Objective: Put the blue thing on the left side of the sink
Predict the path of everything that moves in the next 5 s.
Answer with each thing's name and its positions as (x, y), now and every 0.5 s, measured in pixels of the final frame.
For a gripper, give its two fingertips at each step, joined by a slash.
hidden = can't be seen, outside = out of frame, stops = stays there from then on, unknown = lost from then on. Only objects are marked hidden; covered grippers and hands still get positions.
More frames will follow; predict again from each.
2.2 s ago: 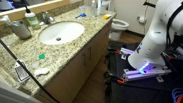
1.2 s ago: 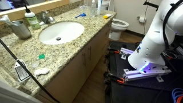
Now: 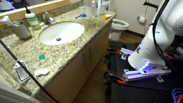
blue block: (83, 15) (83, 15) (83, 15) (83, 15) (83, 15) (83, 15) (84, 15) (84, 16) (83, 15) (79, 11) (74, 6)
gripper: outside (85, 2)/outside (87, 8)/(81, 6) (88, 10)/(82, 8) (88, 13)/(83, 11) (86, 14)/(81, 12) (88, 16)/(82, 14) (88, 16)/(84, 15) (88, 16)/(85, 15) (82, 12)/(79, 11) (78, 5)/(74, 5)

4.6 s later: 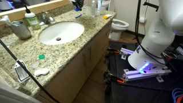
blue block: (77, 9) (73, 5) (75, 3) (64, 10) (55, 15) (48, 18) (41, 24) (34, 32) (30, 37) hidden hidden
gripper: (81, 10)/(78, 9) (77, 5)/(73, 5) (78, 4)/(73, 3) (67, 11)/(61, 11) (58, 15)/(51, 15) (49, 18)/(43, 19) (41, 23)/(34, 25) (37, 31)/(30, 33) (30, 34)/(22, 37) (25, 34)/(17, 36) (29, 36)/(22, 38)

